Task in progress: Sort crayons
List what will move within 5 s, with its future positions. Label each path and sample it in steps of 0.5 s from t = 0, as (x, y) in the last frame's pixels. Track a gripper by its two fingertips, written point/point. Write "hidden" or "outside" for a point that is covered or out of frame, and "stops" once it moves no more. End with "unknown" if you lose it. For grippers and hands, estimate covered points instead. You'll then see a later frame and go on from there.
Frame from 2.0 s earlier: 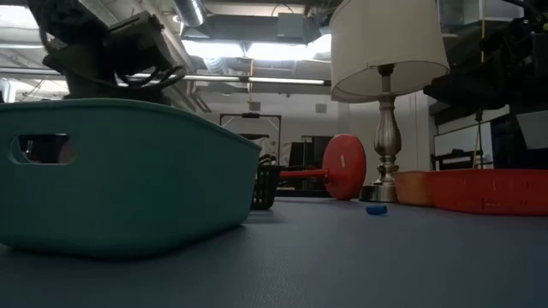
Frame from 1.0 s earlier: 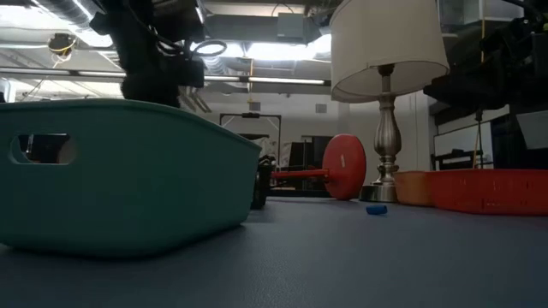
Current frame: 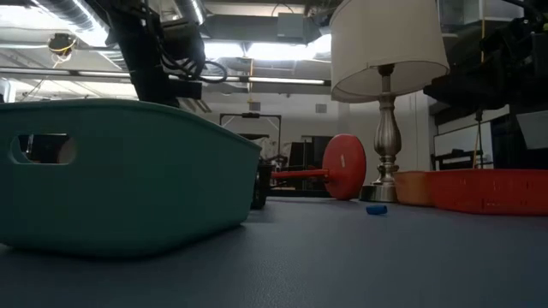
robot's left gripper: (175, 147)/(176, 149) (158, 135)/(159, 133) (58, 126)/(50, 118) outside outside outside outside outside outside outside (119, 94)/(119, 94)

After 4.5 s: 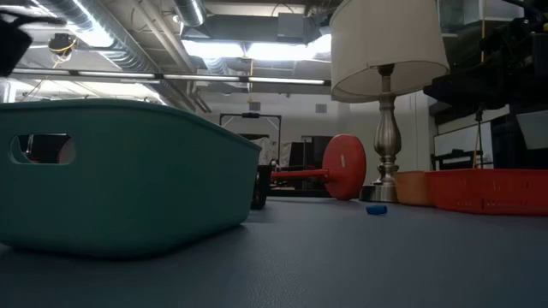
robot's left gripper: outside (127, 94)/(127, 93) (178, 103)/(178, 103) (178, 136)/(178, 136) (175, 149)/(175, 152) (174, 154)/(173, 152) (155, 147)/(150, 144) (97, 183)/(88, 181) (102, 204)/(94, 204) (110, 204)/(108, 204) (155, 168)/(155, 167)

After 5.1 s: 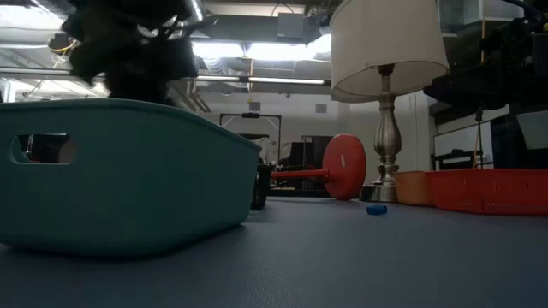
robot's left gripper: (169, 154)/(168, 153) (240, 107)/(240, 107) (246, 131)/(247, 131) (244, 136)/(250, 135) (176, 112)/(177, 104) outside outside outside outside outside outside

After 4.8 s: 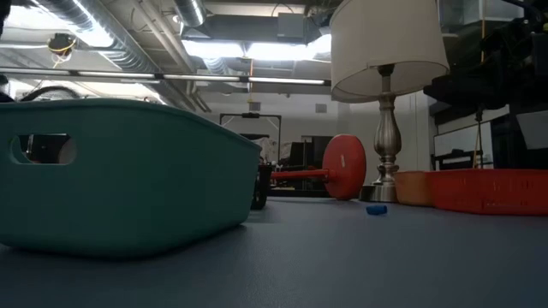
robot's left gripper: outside (51, 96)/(50, 95) (192, 119)/(192, 119) (194, 134)/(194, 134) (178, 143)/(179, 146) (111, 145)/(111, 145) (47, 121)/(48, 122) outside outside outside outside

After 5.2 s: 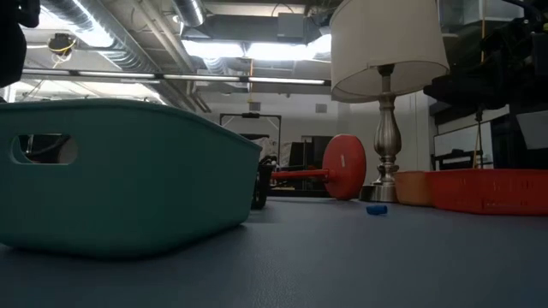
robot's left gripper: outside outside outside outside outside (146, 86)/(148, 83) (162, 123)/(166, 117) (172, 126)/(178, 110) (117, 121)/(108, 109) (50, 161)/(28, 157) (25, 213)/outside

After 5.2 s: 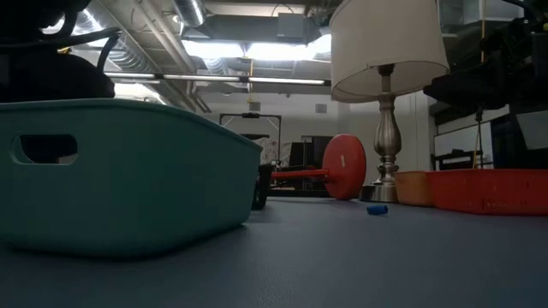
robot's left gripper: (24, 221)/outside (45, 218)/(23, 219) (38, 218)/(37, 218) (73, 192)/(71, 192) (220, 103)/(220, 103) (244, 107)/(246, 106) (245, 108)/(250, 104) (146, 112)/(145, 102) outside outside outside

